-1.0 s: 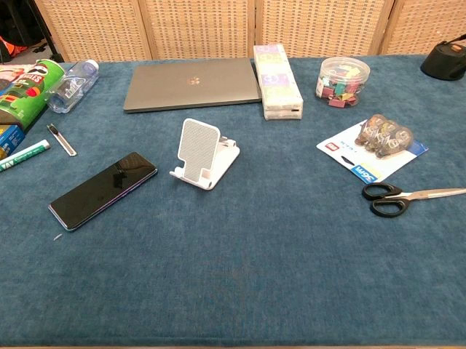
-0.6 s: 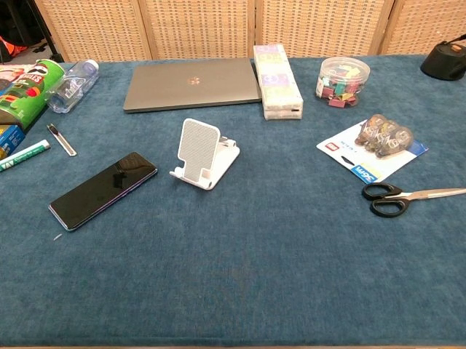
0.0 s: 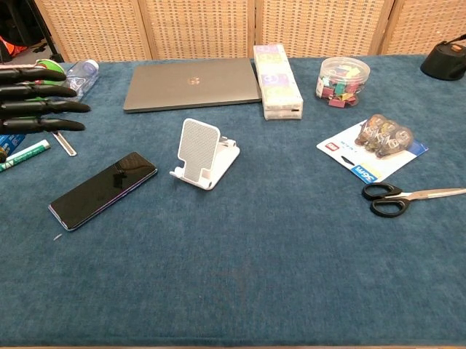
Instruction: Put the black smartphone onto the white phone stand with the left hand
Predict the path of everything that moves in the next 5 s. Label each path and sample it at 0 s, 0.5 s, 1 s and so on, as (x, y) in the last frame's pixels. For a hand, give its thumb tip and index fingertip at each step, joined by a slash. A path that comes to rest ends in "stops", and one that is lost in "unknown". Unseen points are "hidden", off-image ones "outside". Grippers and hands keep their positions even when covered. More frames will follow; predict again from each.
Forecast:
black smartphone: (103, 190) (103, 190) (104, 191) (106, 191) (118, 194) (122, 194) (124, 193) (124, 193) (121, 194) (108, 196) (101, 175)
left robot hand: (4, 157)/(84, 127) (48, 175)/(116, 123) (54, 189)/(123, 141) (59, 199)/(130, 156) (78, 217)/(152, 180) (82, 212)/(159, 183) (83, 208)/(164, 193) (88, 212)/(167, 205) (91, 212)/(174, 201) (86, 211)/(165, 198) (79, 189)/(131, 179)

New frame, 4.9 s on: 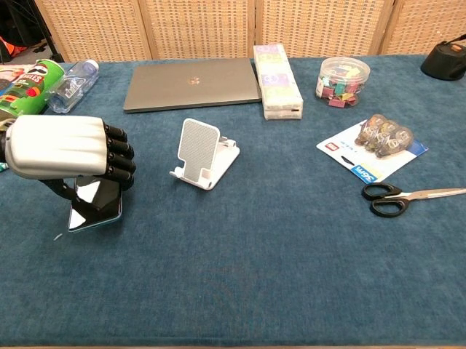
black smartphone: (98, 183) (119, 122) (170, 101) (179, 108) (185, 106) (192, 109) (196, 112) (193, 120) (195, 126) stops
left robot hand: (76, 197)/(127, 186) (98, 134)/(153, 129) (146, 121)/(202, 124) (159, 123)/(224, 111) (165, 121)/(237, 107) (172, 124)/(257, 117) (175, 127)/(274, 132) (172, 135)/(269, 145) (173, 137)/(265, 149) (166, 131)/(259, 136) (149, 112)/(245, 109)

